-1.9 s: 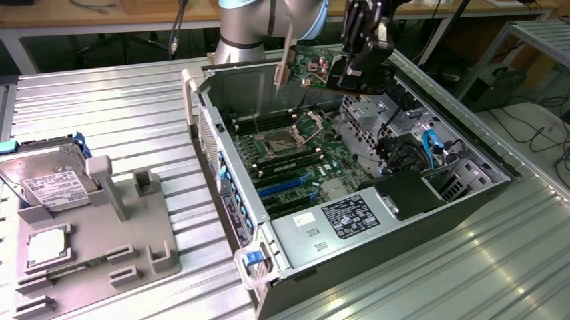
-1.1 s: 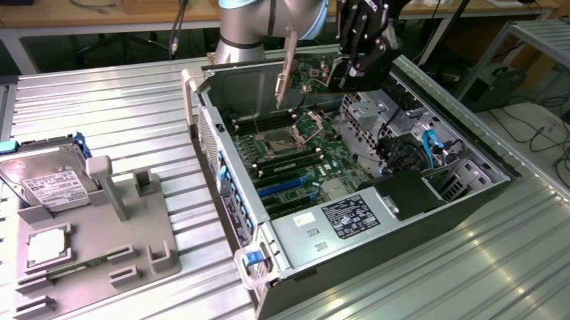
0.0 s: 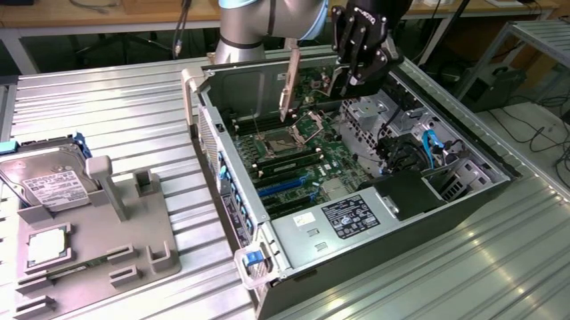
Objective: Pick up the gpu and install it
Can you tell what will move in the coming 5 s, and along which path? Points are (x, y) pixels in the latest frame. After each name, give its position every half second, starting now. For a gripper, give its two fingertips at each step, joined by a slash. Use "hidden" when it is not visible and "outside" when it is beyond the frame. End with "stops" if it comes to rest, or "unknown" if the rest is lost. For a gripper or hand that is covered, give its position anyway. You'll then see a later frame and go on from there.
green graphics card: (330, 83) (328, 92) (322, 102) (313, 114) (311, 119) (308, 124) (304, 130) (301, 136) (298, 143) (295, 150) (292, 157)
black two-finger gripper: (354, 86)/(359, 79) (351, 96)/(355, 89) (343, 106)/(348, 99) (330, 118)/(335, 111) (328, 124)/(333, 117) (325, 129)/(330, 122) (321, 135)/(325, 128) (317, 142)/(322, 135) (313, 148)/(318, 141) (310, 156)/(314, 148) (306, 162)/(310, 155)

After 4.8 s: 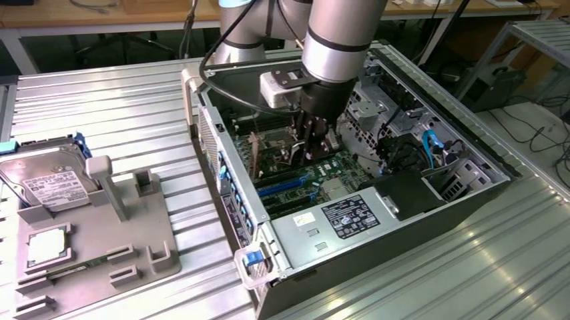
green graphics card: (293, 155) (290, 161) (287, 167) (285, 171) stops
black two-finger gripper: (308, 160)/(312, 153) (304, 166)/(307, 159) (300, 171)/(304, 164) (297, 175)/(301, 168) (294, 179)/(298, 172) stops

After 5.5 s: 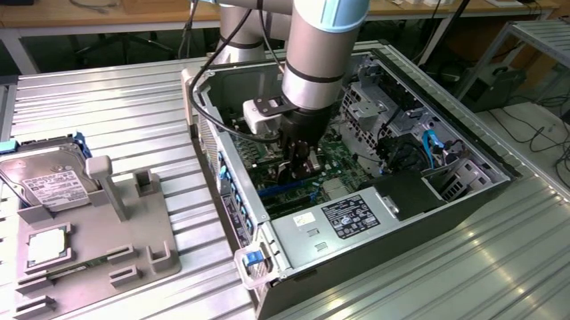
black two-finger gripper: (294, 177)/(297, 170) (292, 178)/(296, 171) (291, 180)/(294, 173) (290, 181)/(293, 174) (290, 180)/(294, 173) (290, 181)/(293, 174) (289, 182)/(292, 175) (287, 183)/(290, 176) (286, 184)/(289, 176) (285, 186)/(289, 177) (286, 178)/(290, 168)

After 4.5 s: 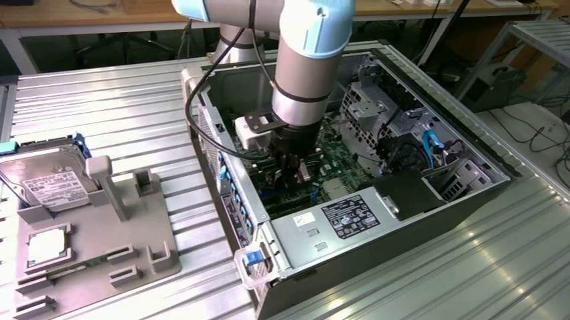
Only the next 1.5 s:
black two-finger gripper: (285, 186)/(289, 177) (286, 178)/(290, 168) (288, 169)/(292, 159) (289, 163)/(293, 152)

